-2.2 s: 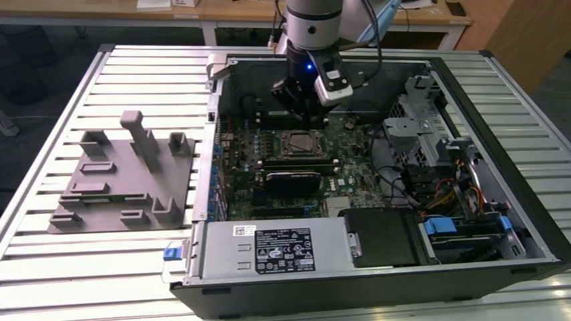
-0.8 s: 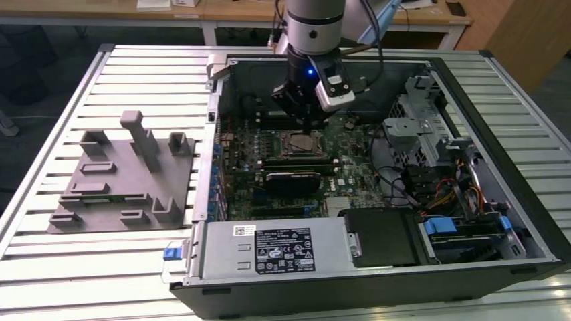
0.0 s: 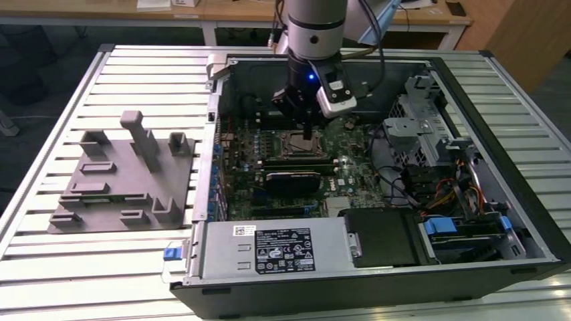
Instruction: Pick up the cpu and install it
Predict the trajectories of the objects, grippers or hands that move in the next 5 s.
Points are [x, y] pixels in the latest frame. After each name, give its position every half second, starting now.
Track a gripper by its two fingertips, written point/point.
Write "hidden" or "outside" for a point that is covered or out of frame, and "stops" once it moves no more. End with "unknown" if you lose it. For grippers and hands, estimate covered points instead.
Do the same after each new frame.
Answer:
gripper: [308, 137]/[307, 137] [308, 141]/[308, 141] [306, 144]/[306, 144] [305, 145]/[305, 145] [304, 146]/[304, 146] [303, 147]/[303, 147] [303, 147]/[303, 147] [299, 147]/[299, 147] [296, 149]/[296, 149] [293, 151]/[293, 151] [292, 153]/[291, 153]

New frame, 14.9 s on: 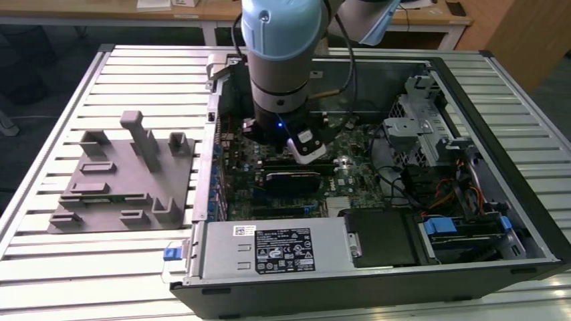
gripper: [280, 149]/[279, 149] [280, 146]/[280, 146] [280, 149]/[280, 149] [282, 150]/[282, 150] [288, 151]/[288, 151] [292, 151]/[291, 151] [294, 148]/[293, 148] [297, 145]/[296, 145] [300, 142]/[300, 142] [302, 138]/[302, 138] [303, 136]/[302, 136]

